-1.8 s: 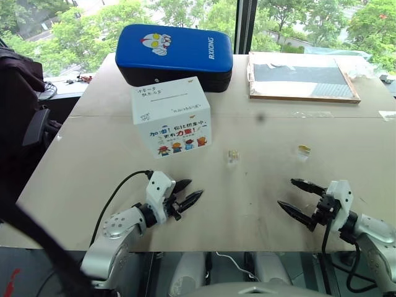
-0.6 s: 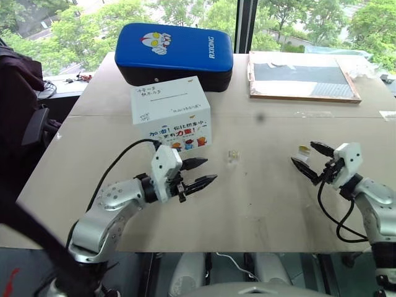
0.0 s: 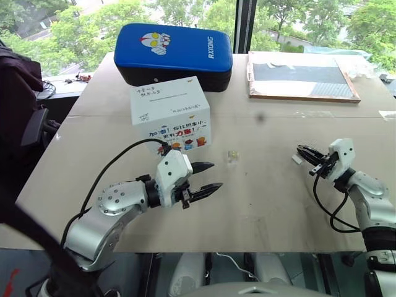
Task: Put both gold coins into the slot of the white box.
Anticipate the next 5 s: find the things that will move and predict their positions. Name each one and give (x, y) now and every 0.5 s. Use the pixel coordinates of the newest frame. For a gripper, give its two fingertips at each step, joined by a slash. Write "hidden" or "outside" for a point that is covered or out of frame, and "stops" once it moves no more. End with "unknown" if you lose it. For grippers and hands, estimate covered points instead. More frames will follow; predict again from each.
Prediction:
gold coin: (303, 150) (285, 134) (261, 112) (245, 100) (243, 102) (241, 103) (216, 90) (179, 84) (162, 89) (160, 92) hidden
left gripper: (215, 164)/(223, 184) (224, 131)/(237, 141) (236, 117)/(243, 120) (244, 107)/(247, 106) (242, 105)/(245, 104) (240, 105)/(242, 105) (214, 88)/(216, 90) (174, 79)/(177, 82) (159, 85)/(161, 89) (157, 84)/(160, 92) (192, 102)/(194, 129)
right gripper: (298, 146)/(297, 149) (283, 129)/(281, 134) (261, 106)/(260, 111) (246, 93)/(245, 99) (244, 94)/(243, 100) (243, 96)/(241, 101) (263, 98)/(255, 105) (268, 104)/(256, 123) (261, 106)/(248, 131) (259, 109)/(245, 133) (235, 146)/(220, 163)

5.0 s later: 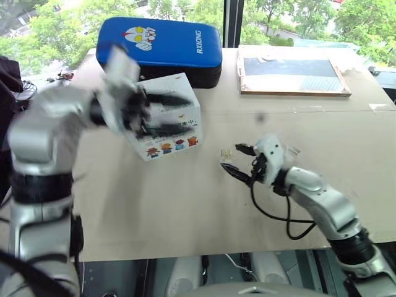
gold coin: (226, 153) (230, 152) (227, 142) (220, 126) (213, 117) (216, 114) (218, 112) (191, 95) (164, 85) (158, 90) hidden
left gripper: (192, 102)/(194, 129) (191, 157)/(201, 175) (194, 148)/(206, 163) (199, 134)/(211, 144) (207, 103)/(213, 105) (212, 101)/(216, 101) (215, 99)/(218, 98) (193, 83)/(195, 85) (169, 77)/(172, 80) (162, 85)/(164, 88) (159, 82)/(164, 93)
right gripper: (235, 146)/(220, 163) (235, 144)/(218, 157) (230, 138)/(221, 145) (223, 124)/(218, 128) (214, 116)/(210, 119) (218, 112)/(213, 114) (220, 109)/(215, 110) (237, 107)/(229, 113) (246, 101)/(234, 118) (245, 99)/(232, 119) (244, 101)/(231, 121)

